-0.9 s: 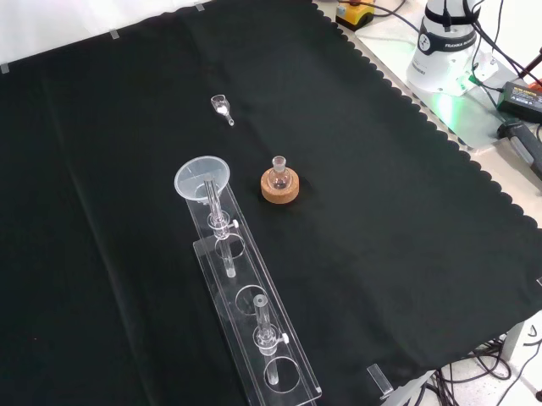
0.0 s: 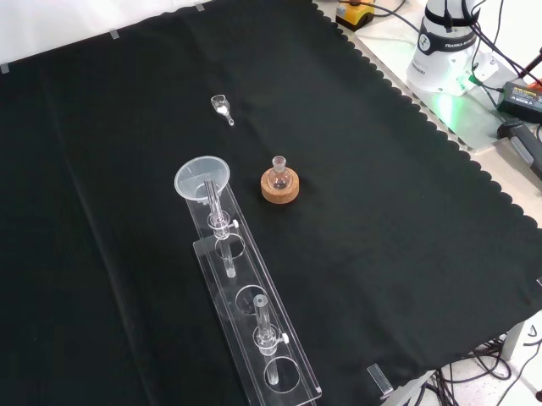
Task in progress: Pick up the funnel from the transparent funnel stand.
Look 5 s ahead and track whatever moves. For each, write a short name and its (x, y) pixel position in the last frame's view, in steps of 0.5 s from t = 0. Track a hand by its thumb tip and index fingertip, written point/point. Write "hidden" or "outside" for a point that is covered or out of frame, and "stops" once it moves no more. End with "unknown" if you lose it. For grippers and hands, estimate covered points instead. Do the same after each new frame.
five-fingered robot hand: outside outside (229, 63)/(140, 36) (224, 84)/(137, 59) (214, 119)/(131, 96) (205, 154)/(126, 133) (210, 174)/(133, 156) (226, 168)/(147, 155) (240, 182)/(159, 172) (239, 193)/(158, 183) (233, 201)/(155, 190)

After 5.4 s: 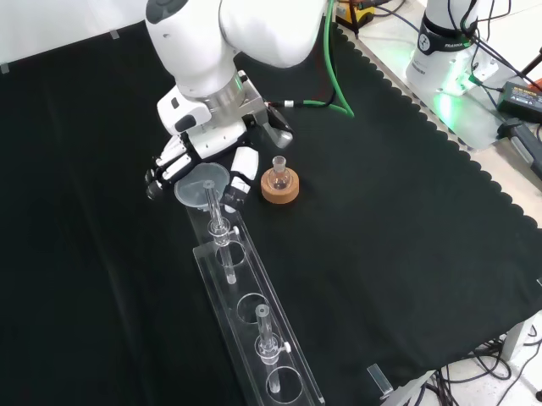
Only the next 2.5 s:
translucent plastic funnel: (202, 188) (199, 188) (207, 178) (204, 143) (195, 100) (162, 13)
five-fingered robot hand: (229, 208)/(152, 195) (226, 212)/(159, 198) (226, 202)/(172, 184) (218, 171)/(166, 146) (206, 131)/(153, 98) (171, 41)/(124, 12)

